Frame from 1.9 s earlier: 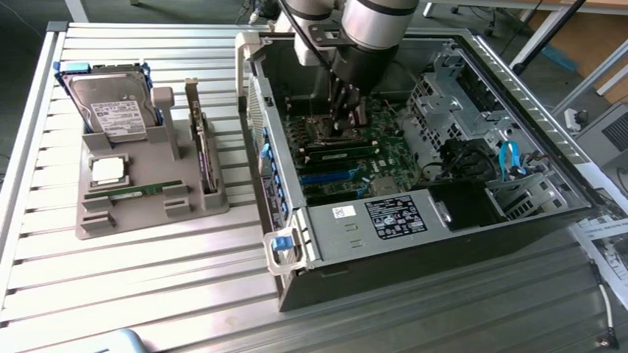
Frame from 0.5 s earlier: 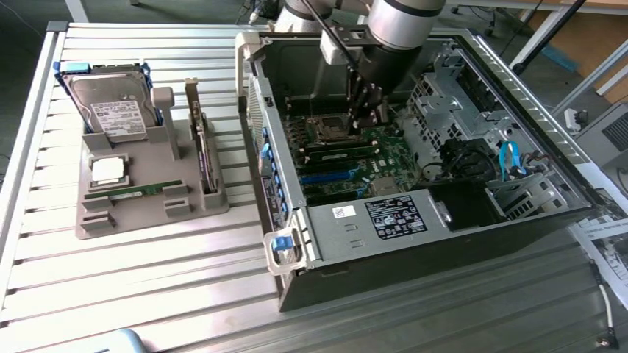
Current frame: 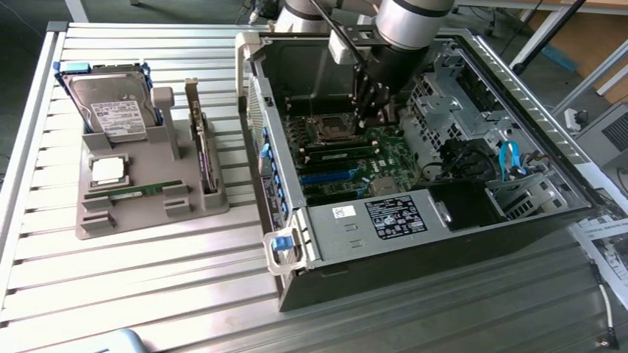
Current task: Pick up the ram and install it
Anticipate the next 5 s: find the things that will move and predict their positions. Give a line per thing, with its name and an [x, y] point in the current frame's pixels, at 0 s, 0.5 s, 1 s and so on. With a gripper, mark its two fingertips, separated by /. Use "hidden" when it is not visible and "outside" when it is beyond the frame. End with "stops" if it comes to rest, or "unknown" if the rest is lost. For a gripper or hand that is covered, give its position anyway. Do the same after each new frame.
black robot gripper: [357, 132]/[361, 131] [363, 132]/[367, 131] [369, 131]/[373, 130] [374, 131]/[378, 130] [378, 130]/[382, 129] [382, 130]/[386, 129] [386, 130]/[389, 129] [389, 130]/[392, 129] [392, 130]/[396, 129] [395, 130]/[399, 129] [399, 130]/[403, 129]

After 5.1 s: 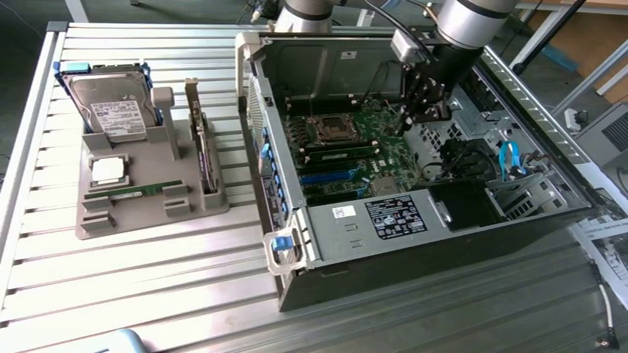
black robot gripper: [399, 130]/[403, 129] [404, 129]/[408, 128] [408, 127]/[411, 127] [411, 126]/[415, 127] [412, 126]/[416, 126] stops

